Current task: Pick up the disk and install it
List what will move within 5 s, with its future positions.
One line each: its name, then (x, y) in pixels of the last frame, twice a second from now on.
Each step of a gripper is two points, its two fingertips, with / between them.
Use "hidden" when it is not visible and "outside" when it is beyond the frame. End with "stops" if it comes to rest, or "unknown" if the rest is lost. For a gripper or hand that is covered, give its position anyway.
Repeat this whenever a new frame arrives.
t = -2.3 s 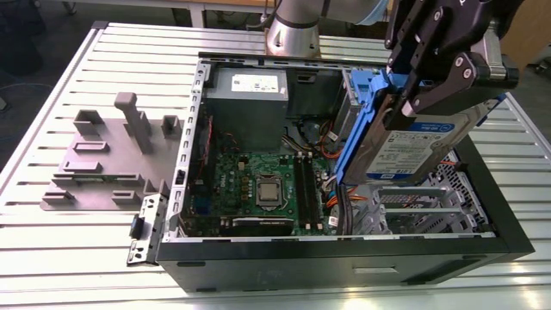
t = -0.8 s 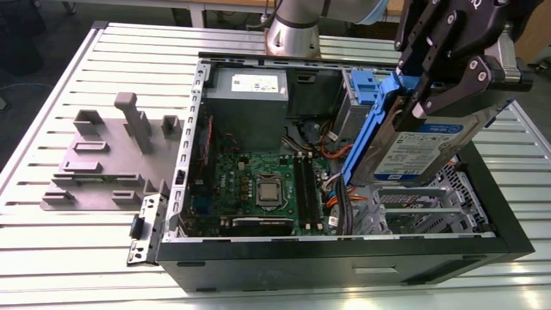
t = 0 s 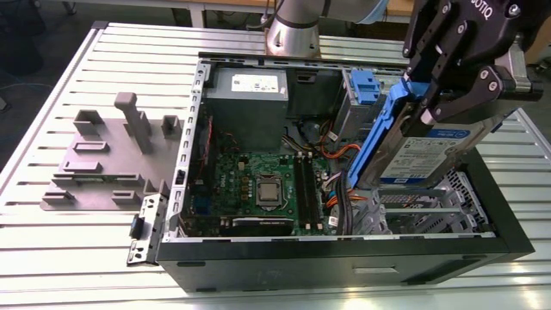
hard disk in blue caddy: (428, 140) (433, 142) (438, 144) (442, 146) (446, 147) (449, 148) (452, 149) (455, 150) (457, 151) (460, 152) (462, 153)
gripper: (403, 110)/(412, 131) (409, 113)/(417, 133) (414, 115)/(423, 136) (419, 117)/(428, 138) (425, 119)/(434, 139) (430, 120)/(440, 140) (431, 121)/(441, 141) (433, 122)/(442, 143) (437, 124)/(447, 144) (440, 125)/(450, 145) (441, 127)/(451, 147)

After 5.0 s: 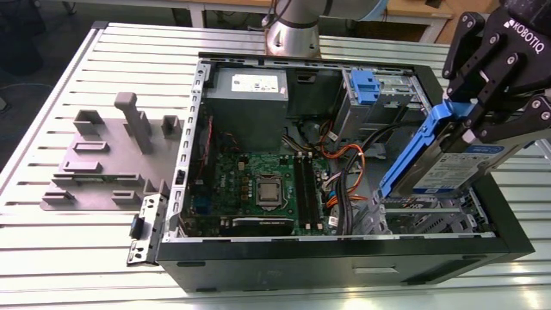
hard disk in blue caddy: (462, 153) (461, 155) (460, 156) (459, 158) (457, 160) (456, 161) (455, 163) (453, 165) (451, 168) (448, 170) (445, 172)
gripper: (441, 127)/(451, 147) (440, 128)/(450, 149) (440, 130)/(450, 151) (439, 132)/(448, 152) (438, 134)/(447, 154) (436, 136)/(446, 156) (436, 136)/(445, 156) (435, 138)/(444, 158) (433, 140)/(442, 160) (431, 143)/(440, 163) (429, 145)/(438, 165)

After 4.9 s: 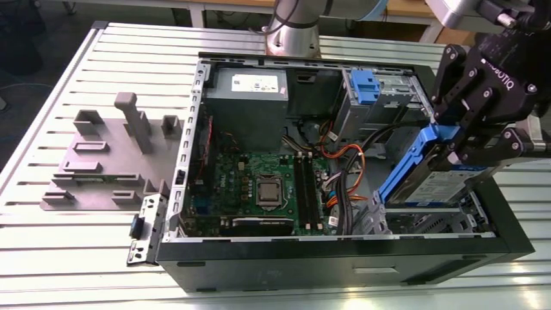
hard disk in blue caddy: (446, 171) (443, 174) (441, 176) (438, 177) (436, 179) (433, 181) (431, 183) (431, 183) (431, 183) (419, 199) (406, 215)
gripper: (429, 145)/(438, 165) (427, 147)/(436, 167) (426, 150)/(434, 169) (424, 152)/(432, 172) (422, 155)/(430, 174) (420, 157)/(428, 176) stops

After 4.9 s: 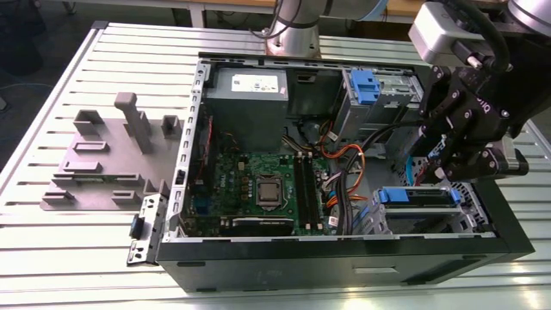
gripper: (418, 155)/(428, 180) (416, 159)/(425, 182) (415, 170)/(419, 179) (413, 178)/(414, 179) (413, 179)/(413, 180) (413, 179)/(413, 180) (413, 179)/(414, 180) (418, 179)/(418, 180) (428, 179)/(428, 180) (439, 180)/(439, 180) (448, 180)/(448, 180)

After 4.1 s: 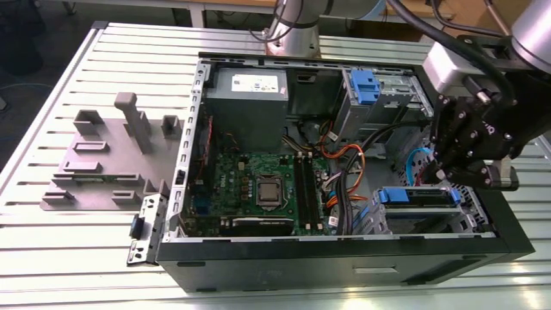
gripper: (429, 179)/(430, 180) (441, 180)/(441, 180) (449, 180)/(449, 180) (449, 180)/(450, 180) (450, 179)/(450, 179) (451, 178)/(451, 178) (452, 176)/(452, 177) (454, 175)/(454, 176) (456, 175)/(456, 175) (454, 170)/(459, 179) (454, 171)/(459, 180)

